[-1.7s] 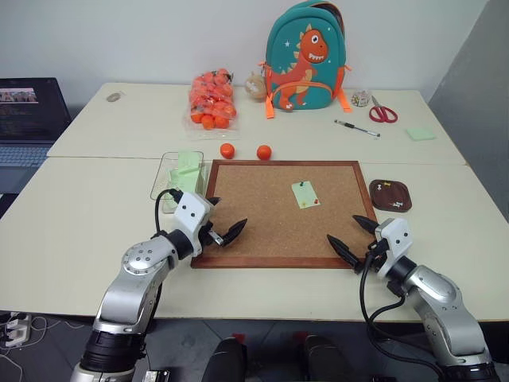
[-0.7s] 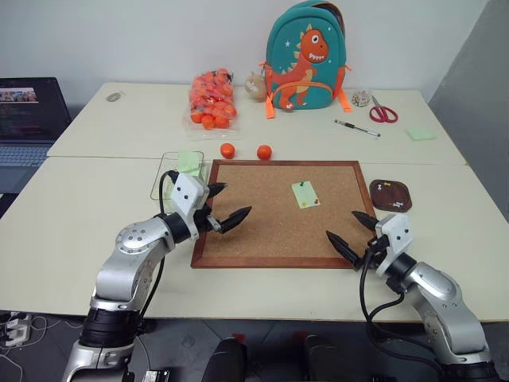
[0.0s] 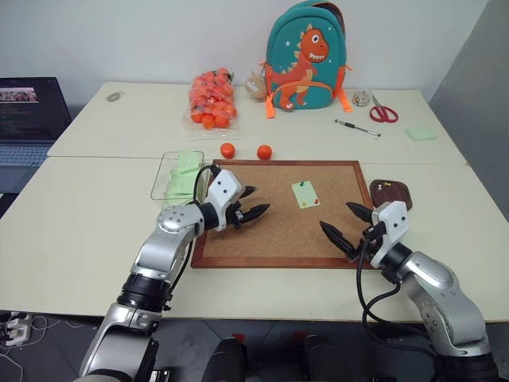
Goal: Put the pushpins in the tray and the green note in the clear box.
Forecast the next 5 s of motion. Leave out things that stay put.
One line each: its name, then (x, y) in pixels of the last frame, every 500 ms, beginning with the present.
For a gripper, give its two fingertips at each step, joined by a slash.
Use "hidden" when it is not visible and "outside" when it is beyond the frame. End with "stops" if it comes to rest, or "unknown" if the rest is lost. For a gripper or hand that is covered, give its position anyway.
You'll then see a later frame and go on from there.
green pushpin: (301, 184) (301, 184) (301, 184) (302, 184) (302, 184) (301, 184) (299, 178) (319, 162) (376, 183) hidden hidden
left gripper: (257, 188)/(270, 205) (268, 200)/(273, 208) (274, 207)/(275, 209) (274, 206)/(275, 208) (275, 206)/(276, 208) (274, 206)/(276, 209) (274, 207)/(276, 209) stops
right gripper: (320, 220)/(346, 203) (309, 208)/(334, 188) (298, 196)/(322, 178) (289, 191)/(313, 176) (289, 190)/(308, 179) (298, 184)/(304, 181) (297, 179)/(301, 176) (317, 162)/(321, 160) (374, 184)/(378, 181) (384, 192)/(394, 185) (358, 196)/(375, 186)

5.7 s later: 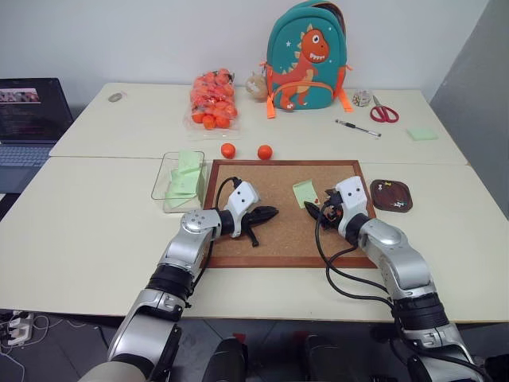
red pushpin: (317, 201) (316, 201) (317, 199) (321, 189) hidden hidden hidden (394, 199) stops
clear pushpin: (305, 201) (305, 201) (305, 201) (305, 201) (305, 201) (305, 201) (305, 201) (305, 201) (305, 201) (304, 201) (303, 188)
green note: (306, 193) (306, 193) (306, 193) (305, 194) (305, 194) (305, 194) (305, 194) (305, 194) (305, 194) (306, 194) (305, 182)
right gripper: (304, 202)/(326, 190) (311, 201)/(319, 197) (314, 198)/(318, 196) (319, 189)/(323, 186) (374, 191)/(378, 188) (382, 194)/(396, 187) (352, 182)/(377, 172) (291, 206)/(313, 192) (294, 204)/(307, 196) (300, 201)/(306, 198) (301, 188)/(304, 185)

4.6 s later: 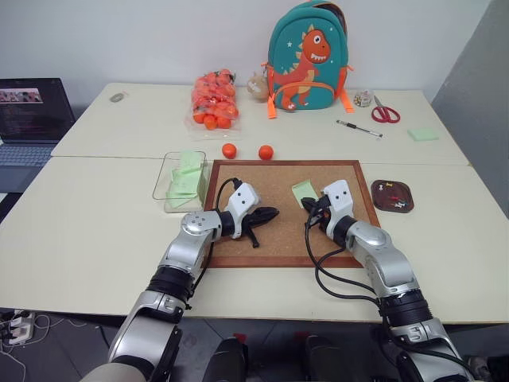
clear pushpin: (304, 201) (303, 185) (308, 181) (305, 181) (303, 180) (302, 181) (300, 181) (299, 180) (304, 175) (321, 168) (363, 160)
green note: (306, 193) (305, 179) (309, 175) (305, 175) (305, 174) (304, 174) (303, 174) (301, 174) stops
left gripper: (278, 210)/(279, 213) (278, 210)/(279, 213) (277, 206)/(278, 208) (293, 183)/(293, 185) (294, 168)/(297, 171) (302, 165)/(303, 168) (298, 168)/(300, 170) (299, 169)/(300, 171) (297, 168)/(299, 170) stops
right gripper: (301, 201)/(305, 198) (301, 185)/(304, 182) (305, 181)/(309, 179) (302, 181)/(305, 179) (301, 180)/(304, 177) (300, 181)/(303, 178) (298, 181)/(301, 179) (297, 180)/(300, 178) (302, 175)/(305, 172) (318, 168)/(321, 166) (364, 164)/(367, 161)

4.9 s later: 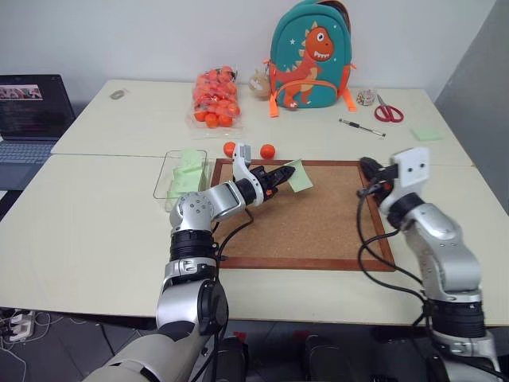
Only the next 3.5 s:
green note: (298, 175) (303, 176) (282, 174) (227, 169) (187, 166) (189, 174) stops
left gripper: (294, 167)/(295, 169) (299, 167)/(301, 169) (279, 164)/(280, 167) (221, 159)/(223, 162) (182, 159)/(184, 162) (196, 163)/(199, 166) (187, 157)/(191, 163) (178, 151)/(184, 160)
right gripper: (360, 160)/(363, 158) (377, 179)/(380, 176) (362, 186)/(377, 174) (317, 177)/(335, 156) (280, 167)/(301, 141) (281, 172)/(302, 146) (284, 174)/(305, 147) (287, 176)/(308, 149)

